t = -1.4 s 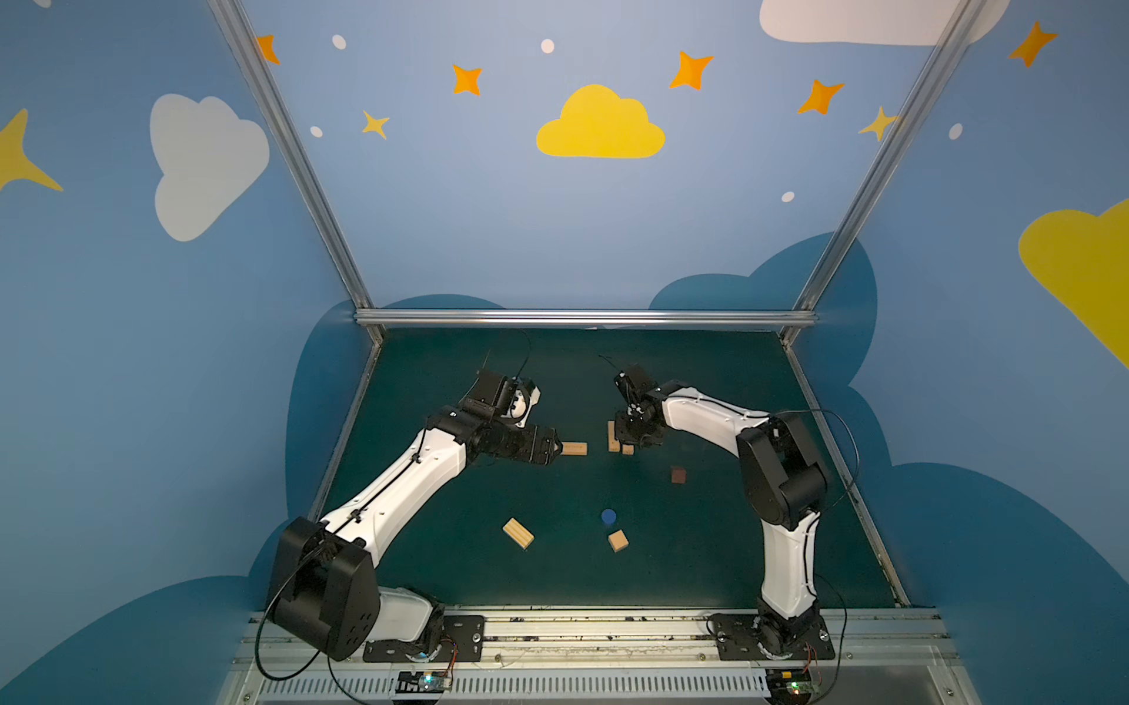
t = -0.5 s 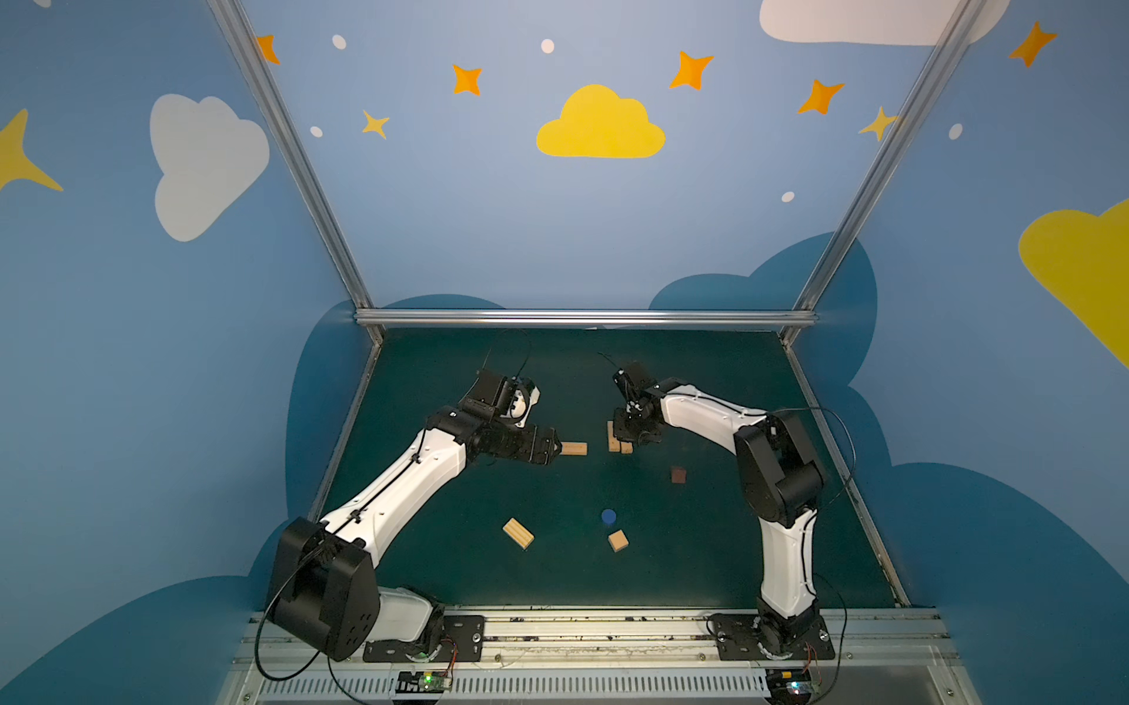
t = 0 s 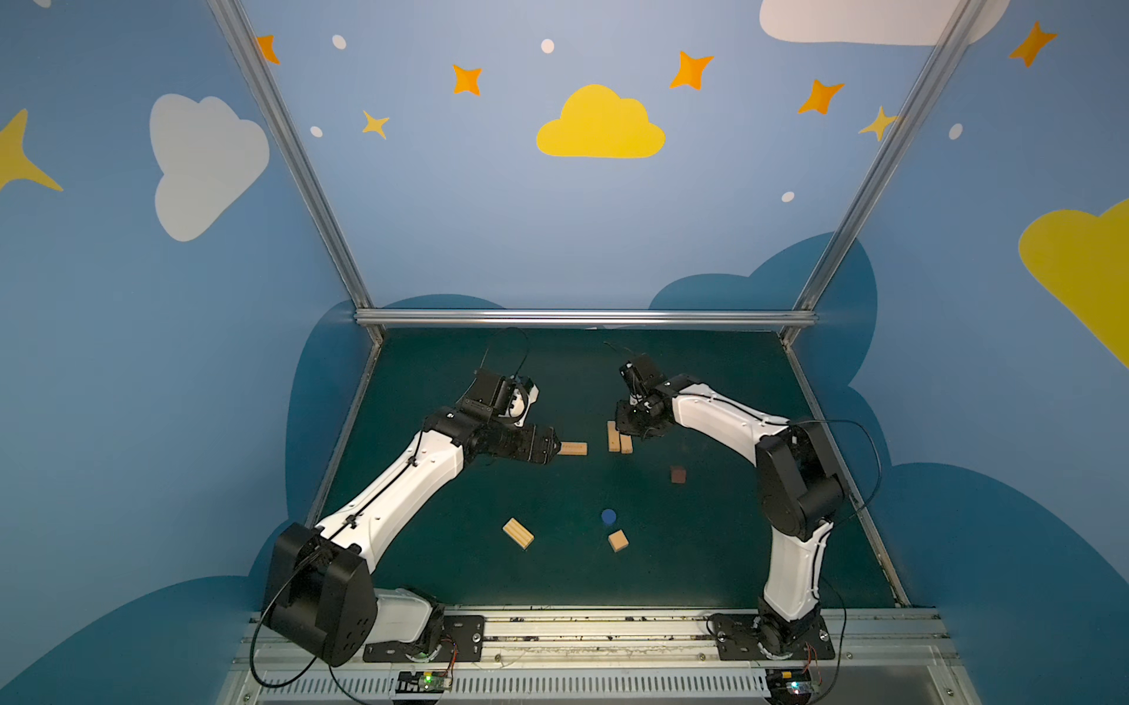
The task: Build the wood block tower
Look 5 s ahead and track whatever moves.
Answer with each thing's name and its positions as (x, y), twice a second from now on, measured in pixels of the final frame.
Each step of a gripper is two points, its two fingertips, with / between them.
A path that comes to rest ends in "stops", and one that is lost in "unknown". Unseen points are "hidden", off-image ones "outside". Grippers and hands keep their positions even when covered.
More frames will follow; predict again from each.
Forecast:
left gripper: (554, 458)/(559, 444) (561, 456)/(568, 442) (569, 453)/(577, 439) (575, 451)/(584, 437) stops
right gripper: (619, 430)/(640, 432) (624, 439)/(640, 441) (629, 449)/(639, 449) (633, 457)/(639, 457) (633, 458)/(639, 458) (631, 458)/(636, 458) (628, 457)/(634, 458) (626, 456)/(632, 458) (625, 455)/(630, 457) (625, 455)/(630, 456) (634, 449)/(639, 451)

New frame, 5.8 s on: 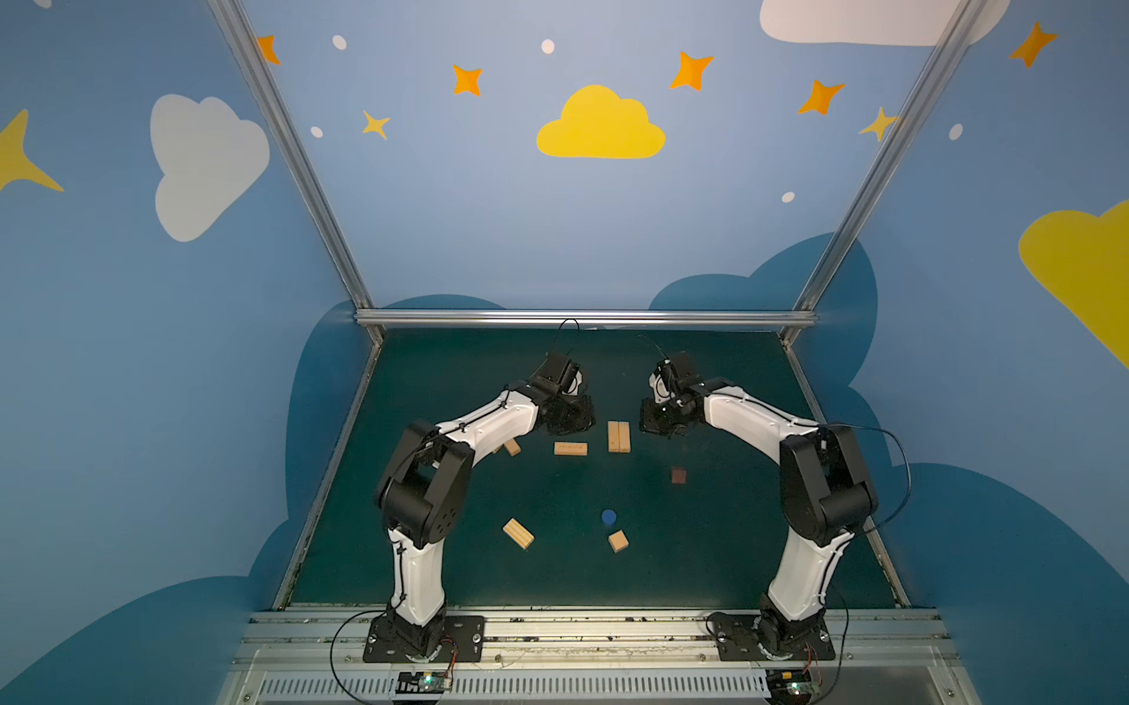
left gripper: (584, 430)/(593, 421) (589, 435)/(598, 427) (595, 441)/(603, 432) (595, 438)/(603, 429) (595, 435)/(603, 427) (595, 434)/(603, 425) (590, 420)/(598, 409) (554, 431)/(562, 413) (525, 449)/(533, 427) (517, 456)/(524, 434) (515, 462)/(526, 439)
right gripper: (642, 427)/(647, 430) (638, 429)/(643, 433) (633, 432)/(639, 435) (633, 431)/(639, 434) (633, 430)/(639, 434) (633, 430)/(639, 434) (633, 425)/(639, 429) (616, 422)/(621, 435) (596, 425)/(600, 442) (580, 427)/(584, 444) (570, 428)/(573, 446)

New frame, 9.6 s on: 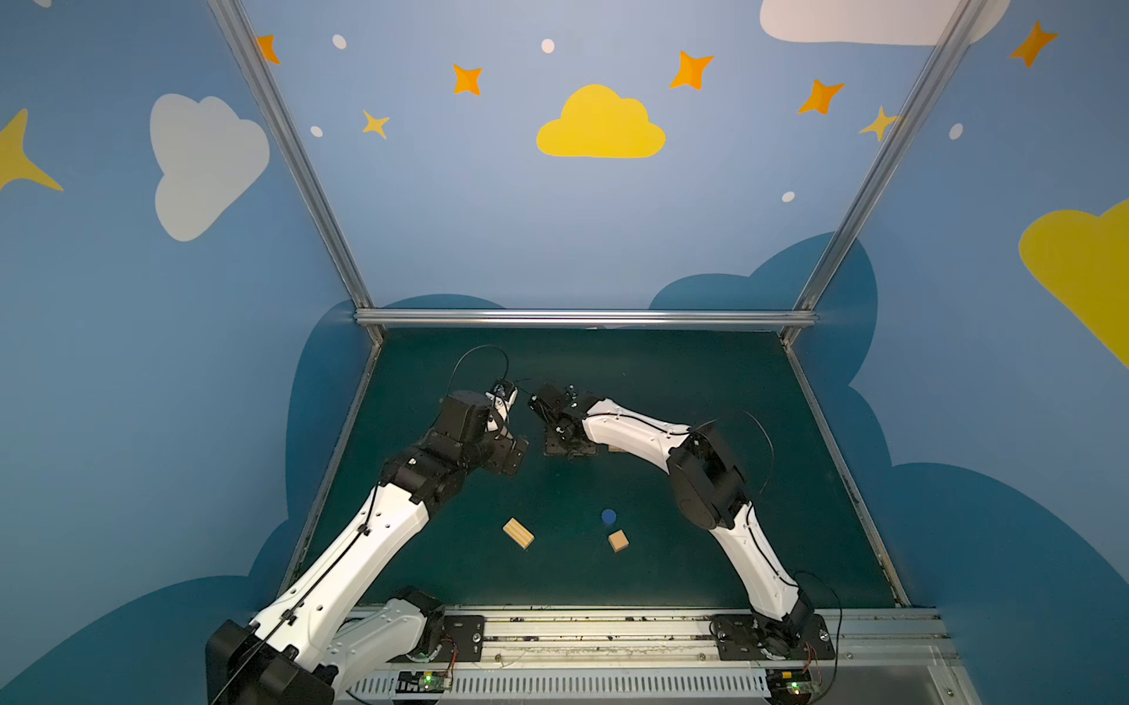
light wooden plank block: (570, 448) (570, 448) (570, 448) (570, 448) (572, 439) (577, 428) (589, 432) (609, 430) stops
right gripper: (568, 441)/(570, 455) (568, 441)/(570, 455) (570, 441)/(571, 455) (570, 441)/(571, 455) (572, 432)/(574, 446) (577, 423)/(580, 437) (589, 427)/(591, 441) (609, 425)/(610, 439) stops

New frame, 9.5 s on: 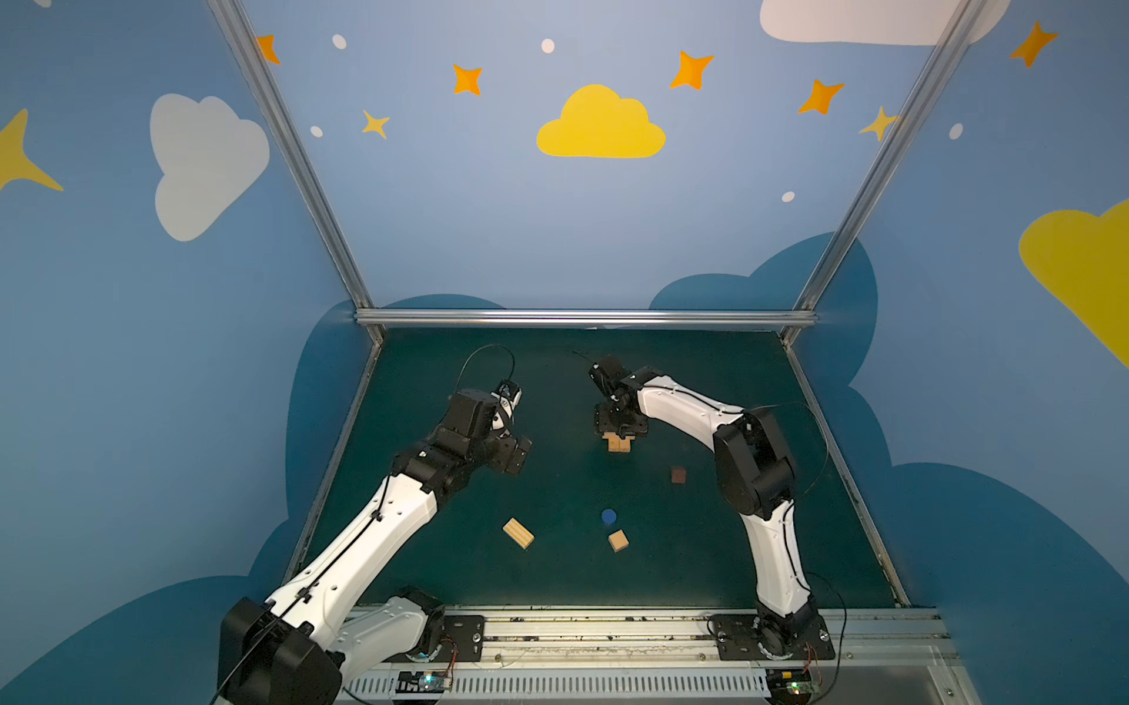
left gripper: (517, 469)/(529, 446) (517, 469)/(529, 446) (517, 469)/(529, 446) (517, 469)/(529, 446) (517, 469)/(529, 446) (517, 469)/(529, 446) (517, 469)/(529, 446) (514, 463)/(527, 443) (505, 447)/(520, 434) (498, 436)/(516, 429) (503, 451)/(523, 442)

